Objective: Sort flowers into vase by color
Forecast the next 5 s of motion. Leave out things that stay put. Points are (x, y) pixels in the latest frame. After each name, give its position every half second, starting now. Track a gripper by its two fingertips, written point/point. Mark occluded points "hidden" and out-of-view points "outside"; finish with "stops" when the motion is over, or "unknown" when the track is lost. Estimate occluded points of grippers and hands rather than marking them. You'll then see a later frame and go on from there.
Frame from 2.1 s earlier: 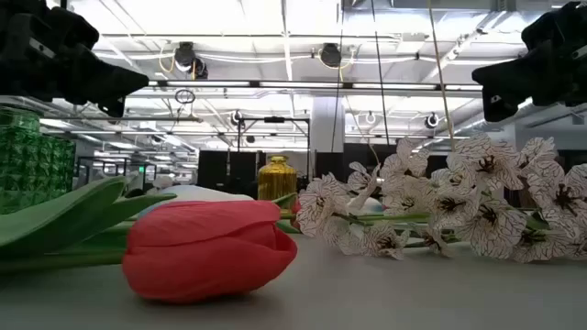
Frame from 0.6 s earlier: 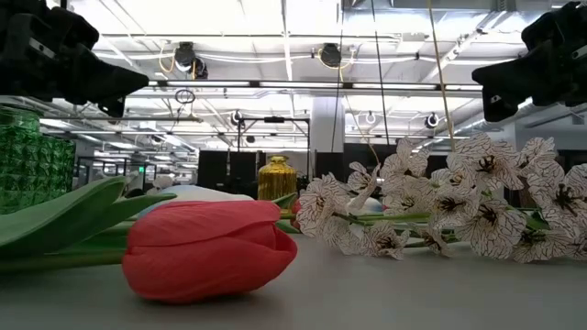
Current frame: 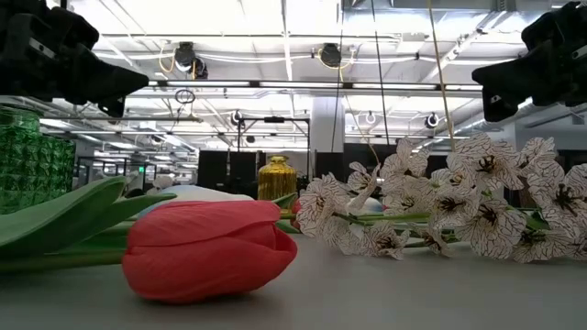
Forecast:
robot's left gripper: (145, 82)/(144, 82) (145, 82)/(144, 82) (145, 82)/(144, 82) (145, 82)/(144, 82) (145, 78)/(144, 77) (147, 22)/(146, 20) outside outside (230, 0)/outside (237, 10)/(237, 9) (234, 23)/(234, 21)
robot's right gripper: (473, 76)/(473, 76) (473, 76)/(473, 76) (473, 76)/(473, 76) (473, 76)/(473, 76) (473, 76)/(473, 76) (473, 76)/(473, 76) (473, 76)/(473, 76) (473, 75)/(473, 75) (474, 57)/(474, 57) outside outside

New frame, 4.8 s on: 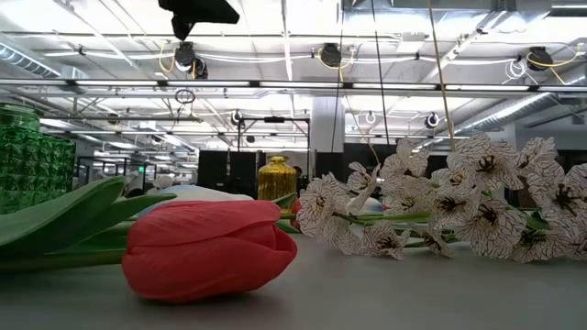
white flower bunch with thin green stems: (172, 202) (172, 202) (172, 202) (172, 202) (172, 202) (172, 202) (172, 202) hidden hidden hidden (207, 135)
robot's left gripper: (235, 20)/(235, 18) (222, 67)/(223, 66) (223, 114)/(224, 113) (229, 114)/(230, 114) (223, 106)/(224, 105) (186, 146)/(192, 143) (167, 159)/(195, 155) (153, 194)/(188, 195) (153, 217)/(181, 222) (170, 204)/(172, 204) (189, 117)/(192, 117)
robot's right gripper: outside (392, 26)/(392, 26) (379, 49)/(379, 49) (366, 57)/(366, 57) (373, 80)/(373, 80) (376, 80)/(376, 80) stops

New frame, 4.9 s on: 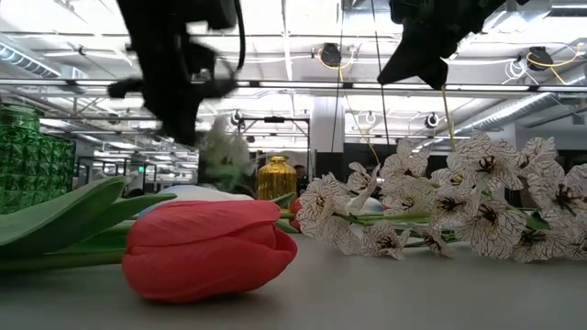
white flower bunch with thin green stems: (213, 151) (183, 70) (200, 20) hidden (303, 0) (311, 0) (334, 0) (345, 0) stops
robot's left gripper: (186, 139)/(188, 139) (189, 72)/(191, 72) (240, 1)/outside outside outside outside outside outside outside outside outside
robot's right gripper: (378, 83)/(378, 83) (377, 82)/(377, 82) (347, 10)/(347, 10) outside outside outside outside (330, 7)/(330, 7) (330, 7)/(330, 8) (332, 15)/(332, 16) (332, 16)/(332, 17)

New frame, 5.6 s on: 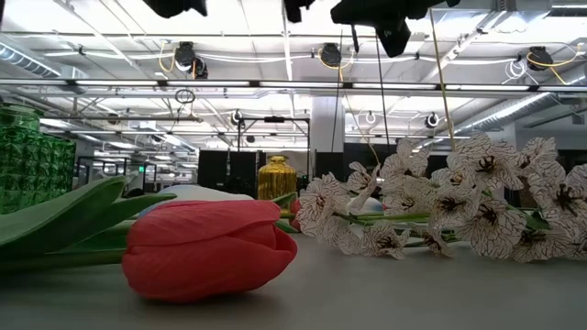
white flower bunch with thin green stems: (348, 0) (348, 0) (327, 4) (301, 41) (291, 62) (286, 76) (284, 88) (281, 98) (278, 105) stops
robot's left gripper: outside outside outside (311, 32)/(311, 30) (300, 62)/(300, 61) (296, 79)/(297, 77) (293, 86)/(298, 81) (281, 109)/(294, 98) (268, 123)/(287, 108) (214, 121)/(231, 105) (196, 124)/(214, 116)
robot's right gripper: (332, 17)/(332, 18) (334, 21)/(334, 22) (347, 35)/(347, 47) (406, 47)/(404, 65) (406, 47)/(405, 63) (406, 48)/(404, 64) (403, 51)/(403, 65) (403, 53)/(403, 66) (402, 54)/(402, 66) (384, 107)/(388, 111) (349, 184)/(357, 183)

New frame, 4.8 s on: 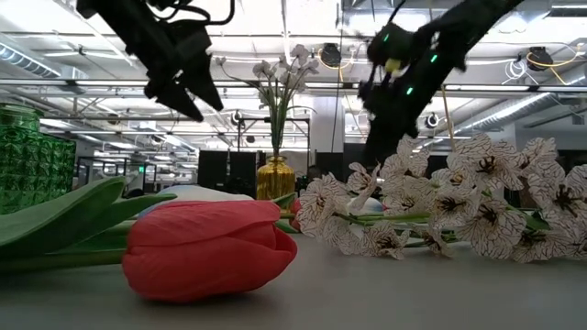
white flower bunch with thin green stems: hidden hidden hidden (356, 170) (380, 65) (410, 0) (388, 0) (368, 0) (362, 2) (363, 3) (338, 3)
robot's left gripper: (201, 119)/(219, 108) (193, 131)/(209, 121) (193, 127)/(208, 115) (186, 128)/(200, 117) (185, 86)/(192, 58) outside outside outside outside outside outside
robot's right gripper: (359, 162)/(367, 163) (349, 201)/(355, 196) (351, 216)/(355, 212) (355, 188)/(356, 188) (370, 55)/(371, 55) outside outside outside outside outside outside

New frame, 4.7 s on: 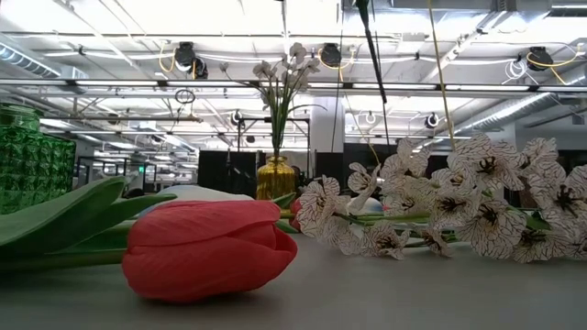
white flower bunch with thin green stems: (362, 7) (321, 0) (264, 14) (261, 44) (260, 58) (260, 68) (260, 77) (260, 86) (260, 105) (257, 106) (254, 106)
robot's left gripper: outside outside outside (263, 42)/(264, 41) (260, 51)/(261, 49) (259, 52)/(261, 51) (260, 58)/(261, 56) (266, 77)/(268, 76) (252, 110)/(264, 104) (223, 102)/(234, 88) (187, 103)/(195, 81)
robot's right gripper: outside outside outside outside outside outside outside outside outside/(384, 19) (487, 41)/(451, 72) (542, 116)/(478, 142)

